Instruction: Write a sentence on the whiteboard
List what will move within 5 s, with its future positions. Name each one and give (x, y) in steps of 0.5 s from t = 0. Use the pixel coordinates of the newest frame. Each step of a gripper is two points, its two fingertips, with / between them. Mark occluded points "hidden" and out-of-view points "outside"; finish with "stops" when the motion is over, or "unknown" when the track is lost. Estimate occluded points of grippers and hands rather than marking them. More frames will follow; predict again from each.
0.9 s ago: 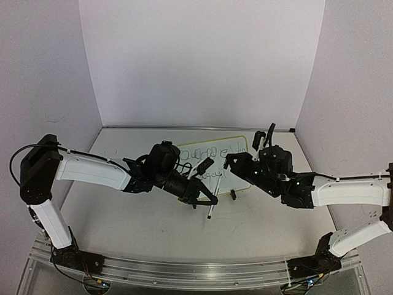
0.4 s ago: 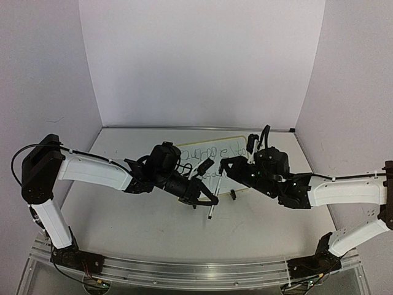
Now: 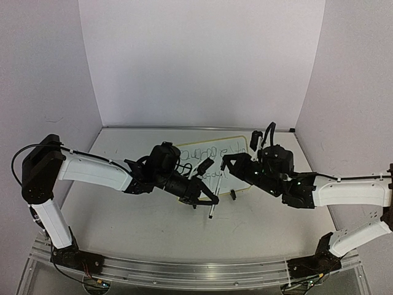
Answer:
black marker cap: (223, 165) (224, 167) (222, 168) (221, 169) (223, 168) (224, 167) (223, 168) (221, 169) (219, 172) (218, 175) (216, 175)
right gripper: (223, 160)/(224, 156) (223, 161)/(224, 157) (221, 162)/(222, 158) (220, 163)/(221, 160) (222, 163)/(223, 159) (223, 161)/(224, 158) (222, 162)/(223, 158) (221, 163)/(221, 160) (218, 166)/(219, 163) (216, 169)/(217, 166) (214, 170)/(216, 167)

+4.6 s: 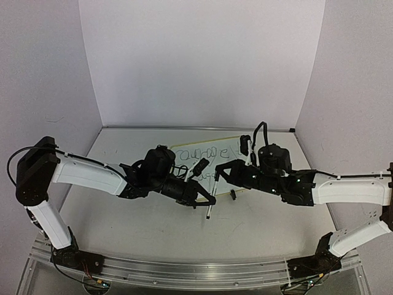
white marker pen: (212, 197) (210, 196) (208, 194) (206, 195) (203, 194) (201, 194) (176, 177) (155, 168) (144, 178) (150, 184) (157, 185)
black marker cap: (217, 175) (215, 175) (213, 176) (211, 177) (208, 175) (204, 176) (179, 158) (157, 150) (145, 164) (152, 173) (158, 173)
left gripper: (214, 203)/(216, 200) (212, 202)/(213, 198) (209, 201)/(211, 197) (208, 201)/(209, 197) (205, 199)/(206, 195) (202, 200)/(204, 196) (178, 183)/(180, 179) (157, 173)/(159, 169) (145, 182)/(146, 178) (151, 176)/(148, 167) (134, 162)/(129, 152)
right gripper: (216, 170)/(217, 167) (214, 170)/(215, 167) (213, 170)/(213, 167) (211, 171)/(212, 168) (207, 170)/(208, 166) (204, 170)/(204, 167) (224, 165)/(220, 157) (245, 163)/(238, 153) (266, 171)/(262, 163) (267, 171)/(262, 163) (277, 170)/(274, 161)

